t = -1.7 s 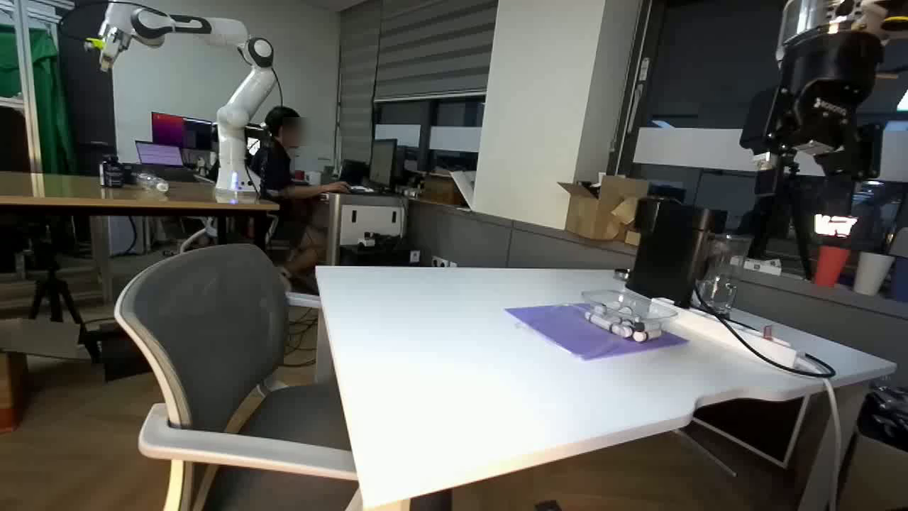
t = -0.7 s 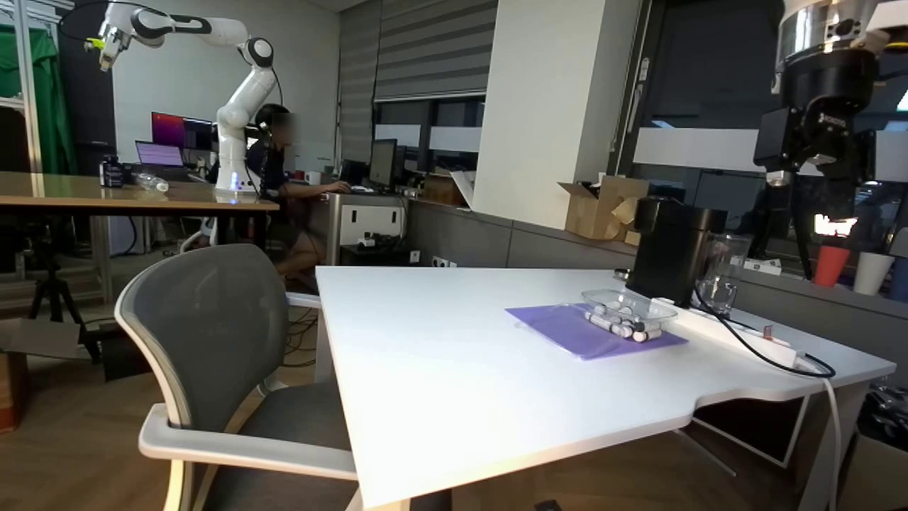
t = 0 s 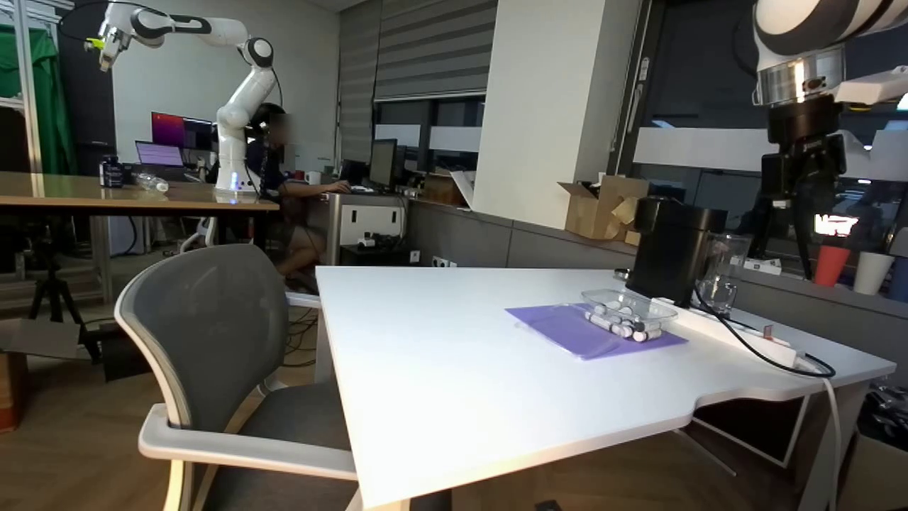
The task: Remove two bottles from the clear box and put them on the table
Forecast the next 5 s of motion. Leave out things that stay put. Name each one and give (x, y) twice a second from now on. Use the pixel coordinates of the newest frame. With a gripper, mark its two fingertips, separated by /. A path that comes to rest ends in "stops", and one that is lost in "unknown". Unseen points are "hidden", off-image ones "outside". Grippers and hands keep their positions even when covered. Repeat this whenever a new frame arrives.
gripper: (821, 206)/(788, 221) (820, 208)/(790, 224) (821, 208)/(790, 224) (818, 206)/(789, 223) (799, 193)/(799, 218) (751, 210)/(772, 229) (702, 233)/(734, 246) (706, 240)/(746, 246) (704, 241)/(745, 248) (671, 265)/(713, 276) (637, 289)/(675, 303)

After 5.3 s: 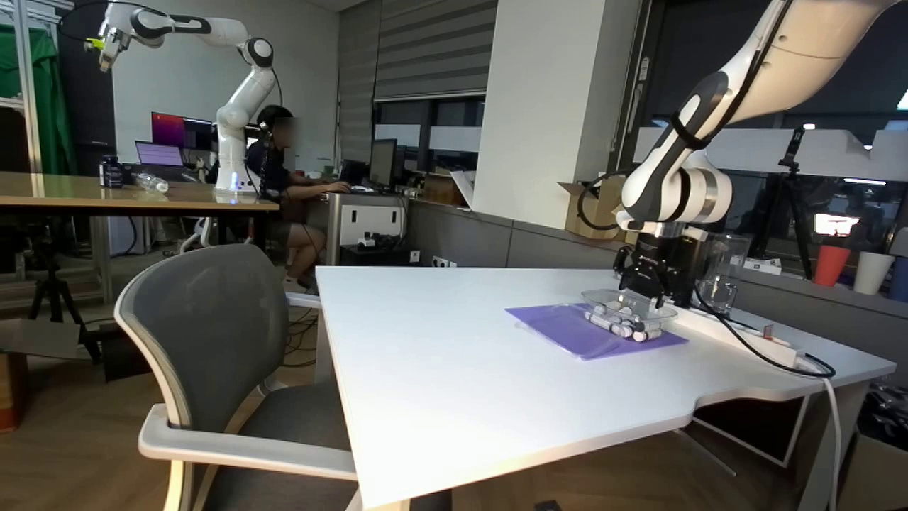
small white bottle: (606, 312) (607, 312) (609, 312) (612, 309) (616, 300) (621, 292) (606, 274) (574, 255) (521, 285) (498, 317) (506, 335)
small white bottle: (623, 312) (622, 312) (622, 311) (622, 307) (625, 297) (630, 288) (614, 268) (583, 249) (532, 280) (511, 310) (519, 329)
gripper: (624, 289)/(658, 306) (608, 293)/(641, 311) (604, 303)/(636, 321) (609, 312)/(628, 322) (616, 312)/(622, 315) (626, 310)/(626, 310) (615, 295)/(615, 295) (577, 270)/(577, 270) (517, 306)/(517, 306) (484, 343)/(484, 343) (508, 372)/(508, 372)

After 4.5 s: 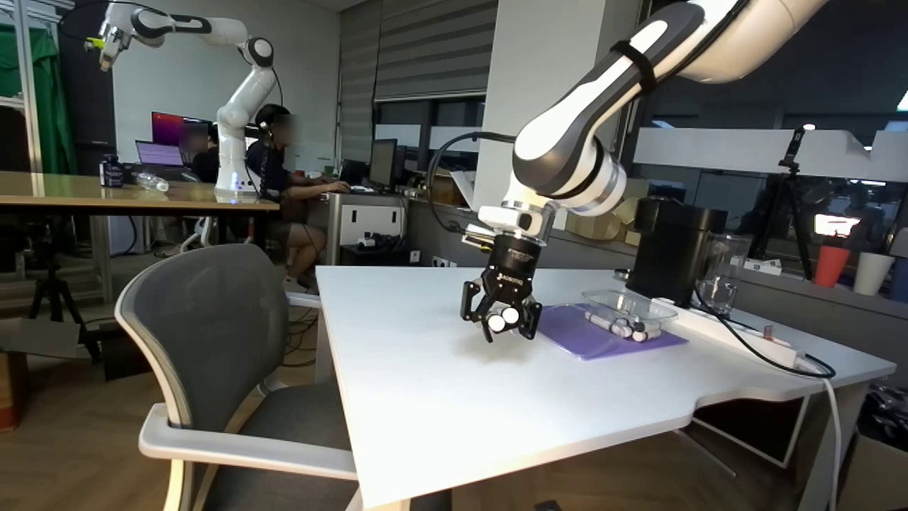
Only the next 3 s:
small white bottle: (497, 319) (506, 336) (514, 351) (507, 355) (498, 355) stops
small white bottle: (509, 312) (520, 331) (528, 346) (518, 347) (514, 356) stops
gripper: (486, 346)/(486, 346) (508, 372)/(508, 372) (508, 379)/(508, 379) (496, 369)/(518, 375) (490, 357)/(535, 369) (489, 358)/(537, 369) (487, 338)/(533, 349)

